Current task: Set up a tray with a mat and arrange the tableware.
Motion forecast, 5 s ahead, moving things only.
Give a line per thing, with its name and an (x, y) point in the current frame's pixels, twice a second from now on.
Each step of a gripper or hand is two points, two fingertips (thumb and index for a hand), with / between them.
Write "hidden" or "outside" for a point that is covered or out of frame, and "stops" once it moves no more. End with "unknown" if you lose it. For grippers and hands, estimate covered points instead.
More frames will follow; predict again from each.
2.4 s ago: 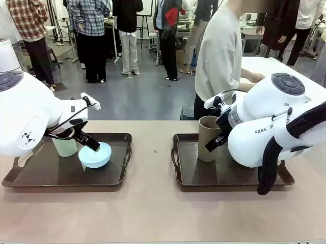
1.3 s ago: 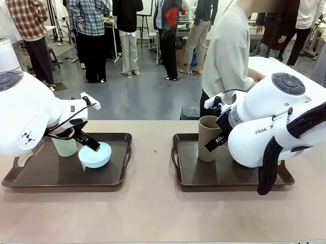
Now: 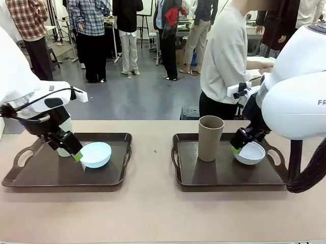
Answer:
beige cloth mat: hidden hidden (271, 78) (260, 80) (236, 86) (215, 90) (210, 96) (214, 103) stops
hand on the left: outside (275, 73)/(278, 77) (268, 76)/(270, 80) (250, 79)/(254, 84) (222, 83)/(225, 88) (200, 85)/(200, 91) (195, 89)/(191, 94) (198, 95)/(194, 100) (200, 97)/(195, 102) (199, 97)/(195, 101) (197, 95)/(193, 99)
hand on the right: (270, 67)/(276, 65) (271, 66)/(278, 65) (269, 71)/(276, 71) (260, 74)/(263, 74) (241, 79)/(246, 78) (225, 84)/(230, 84) (224, 89)/(229, 92) (231, 96)/(236, 100) (234, 99)/(239, 103) stops
robot's left gripper: (80, 157)/(61, 147) (74, 160)/(54, 151) (71, 156)/(52, 148) (37, 127)/(26, 131) outside outside stops
robot's right gripper: (255, 139)/(234, 150) (264, 148)/(241, 157) (271, 145)/(248, 151) (313, 134)/(296, 119) outside outside outside stops

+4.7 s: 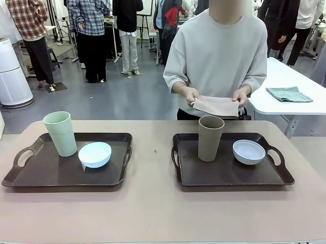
beige cloth mat: (216, 106) (213, 104) (209, 102) (203, 101) (203, 99) (204, 98) (205, 97) (208, 100) (210, 102) (210, 105) (211, 101)
hand on the left: (199, 97)/(195, 101) (196, 94)/(192, 98) (192, 88)/(191, 93) (201, 82)/(202, 88) (205, 80)/(206, 85) (208, 78)/(208, 83) (210, 76)/(209, 81) (204, 78)/(205, 83) (196, 78)/(197, 83) (184, 78)/(186, 84) (176, 76)/(176, 81)
hand on the right: (234, 100)/(239, 104) (231, 99)/(236, 103) (224, 101)/(229, 105) (215, 88)/(215, 95) (214, 83)/(212, 90) (214, 80)/(214, 86) (215, 77)/(215, 82) (215, 80)/(218, 84) (227, 83)/(231, 86) (243, 85)/(249, 88) (250, 87)/(256, 87)
robot's left gripper: outside outside outside outside (3, 106)/outside (65, 94)/(57, 78) (112, 117)/(107, 105) (116, 115)/(113, 106) (117, 116)/(114, 106) (150, 125)/(153, 108) (184, 124)/(183, 107)
robot's right gripper: outside outside outside outside outside/(317, 118) (304, 148)/(278, 136) (289, 165)/(262, 155) (289, 163)/(263, 153) (288, 163)/(262, 153) (271, 160)/(246, 152) (271, 158)/(246, 150)

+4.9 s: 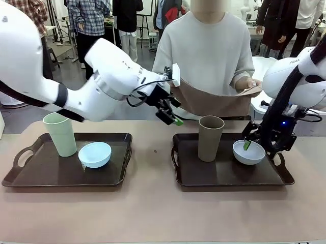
beige cloth mat: (212, 103) (205, 97) (196, 85) (198, 83) (204, 89) (203, 90) (207, 93) (208, 98) (211, 100) (214, 103) (213, 100)
hand on the left: (176, 80)/(176, 85) (173, 62)/(176, 65) (187, 43)/(191, 44) (202, 46)/(208, 46) (211, 56)/(216, 55) (208, 61)/(214, 60) (204, 63)/(208, 61) (209, 73)/(211, 75) (199, 74)/(201, 78) (188, 76)/(191, 82) (174, 69)/(177, 76)
hand on the right: (251, 85)/(257, 85) (246, 92)/(250, 96) (228, 98)/(227, 103) (218, 77)/(215, 82) (213, 63)/(211, 67) (216, 64)/(212, 69) (218, 67)/(216, 72) (216, 71)/(216, 76) (227, 77)/(230, 81) (238, 83)/(243, 86) (257, 76)/(258, 78)
robot's left gripper: (178, 123)/(178, 106) (192, 136)/(190, 121) (193, 140)/(191, 126) (192, 144)/(191, 131) (192, 147)/(190, 134) (199, 151)/(198, 137) (202, 150)/(201, 135) (209, 152)/(208, 138) (211, 149)/(211, 145) (211, 151)/(211, 142) (210, 148)/(209, 142)
robot's right gripper: (271, 158)/(245, 150) (271, 158)/(246, 150) (271, 157)/(246, 149) (274, 157)/(249, 150) (274, 154)/(250, 148) (272, 155)/(247, 149) (271, 154)/(247, 149) (271, 155)/(247, 149) (261, 156)/(255, 155) (260, 157)/(256, 156) (259, 156)/(258, 156)

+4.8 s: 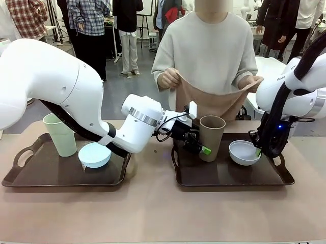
tall brown cup: (210, 138) (207, 131) (204, 108) (202, 93) (202, 93) (202, 94) (202, 94) (202, 94) (202, 94) (202, 94) (200, 105)
white bowl: (245, 152) (244, 149) (260, 126) (271, 110) (271, 108) (271, 108) (271, 108) (271, 108) (271, 108) (271, 108) (266, 117)
beige cloth mat: (212, 104) (214, 93) (218, 88) (218, 97) (224, 124) (231, 149) (231, 165) (230, 168) stops
hand on the left: (178, 72)/(180, 79) (169, 65)/(173, 72) (168, 56)/(171, 62) (167, 73)/(170, 78) (174, 116)/(174, 122) (182, 153)/(179, 159) (177, 156)/(173, 166) (173, 138)/(169, 146) (178, 123)/(175, 127) (179, 116)/(175, 120) (172, 118)/(168, 123)
hand on the right: (251, 81)/(257, 81) (265, 68)/(260, 73) (271, 58)/(266, 63) (278, 72)/(277, 76) (285, 113)/(290, 118) (298, 150)/(300, 155) (288, 154)/(298, 163) (262, 135)/(272, 141) (248, 121)/(253, 124) (236, 116)/(240, 120) (227, 119)/(230, 122)
robot's left gripper: (210, 153)/(209, 140) (207, 144)/(206, 132) (202, 122)/(200, 109) (201, 109)/(199, 94) (200, 113)/(198, 98) (201, 112)/(198, 97) (201, 112)/(198, 97) (201, 112)/(198, 97) (201, 112)/(198, 97) (201, 112)/(198, 97) (200, 121)/(198, 108)
robot's right gripper: (259, 156)/(258, 156) (258, 153)/(257, 152) (277, 129)/(276, 129) (289, 112)/(288, 111) (289, 112)/(288, 111) (289, 112)/(288, 111) (289, 112)/(288, 111) (289, 112)/(288, 111) (289, 112)/(288, 111) (289, 112)/(288, 111) (284, 120)/(283, 120)

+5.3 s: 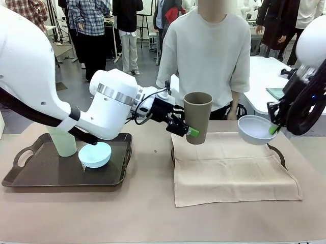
tall brown cup: (197, 118) (197, 123) (197, 129) (198, 136) (201, 142) stops
white bowl: (257, 130) (253, 132) (250, 139) (248, 147) (247, 151) (247, 154) stops
teal cloth mat: (289, 95) (289, 95) hidden hidden hidden hidden hidden (289, 95) (280, 91) (260, 85) (254, 88)
hand on the left: outside outside outside outside (219, 113)/(218, 118) (257, 101)/(259, 106) (280, 94)/(283, 99) (293, 95)/(295, 100) (286, 91)/(288, 97) (265, 85)/(267, 91) (249, 85)/(248, 92)
hand on the right: (228, 119)/(231, 123) (224, 119)/(228, 122) (221, 118)/(225, 121) (223, 112)/(227, 113) (245, 89)/(251, 88) (256, 83)/(264, 81) (264, 83)/(271, 81) (273, 85)/(279, 84) (270, 82)/(276, 82) (258, 76)/(265, 76) (257, 78)/(262, 78)
robot's left gripper: (198, 133)/(197, 120) (196, 139)/(196, 126) (195, 142)/(194, 129) (198, 151)/(197, 138) (200, 158)/(200, 142) (199, 157)/(200, 141) (189, 160)/(190, 144) (171, 153)/(166, 138) (122, 148)/(115, 129) (124, 137)/(111, 118) (124, 136)/(110, 118)
robot's right gripper: (274, 133)/(273, 132) (267, 135)/(266, 135) (266, 140)/(265, 140) (263, 150)/(261, 150) (267, 155)/(255, 152) (268, 156)/(255, 153) (281, 149)/(263, 146) (295, 141)/(276, 138) (296, 133)/(275, 131) stops

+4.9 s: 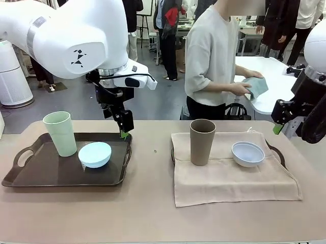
teal cloth mat: (255, 87) (249, 91) (216, 94) (180, 92) (143, 87) (119, 86) (100, 91) (85, 96) (74, 101) (82, 102) (78, 104)
hand on the left: (251, 85)/(251, 93) (239, 85)/(237, 92) (207, 86)/(201, 92) (171, 83)/(166, 86) (137, 77)/(133, 77) (117, 75)/(114, 75) (96, 78)/(93, 79) (78, 83)/(73, 83) (64, 90)/(53, 89) (69, 93)/(57, 94) (64, 93)/(52, 95)
hand on the right: (257, 77)/(263, 77) (255, 83)/(258, 81) (228, 86)/(233, 86) (194, 84)/(197, 89) (158, 83)/(158, 88) (130, 85)/(129, 90) (111, 92)/(111, 97) (101, 96)/(102, 101) (96, 97)/(99, 101) (106, 95)/(108, 100) (103, 97)/(104, 103)
robot's left gripper: (124, 135)/(109, 118) (124, 136)/(110, 118) (124, 136)/(110, 118) (91, 121)/(69, 111) (37, 120)/(14, 114) (36, 121)/(14, 114) (3, 109)/outside outside outside outside outside
robot's right gripper: (298, 135)/(276, 133) (298, 134)/(276, 132) (301, 134)/(275, 131) outside/(304, 130) outside outside outside outside outside stops

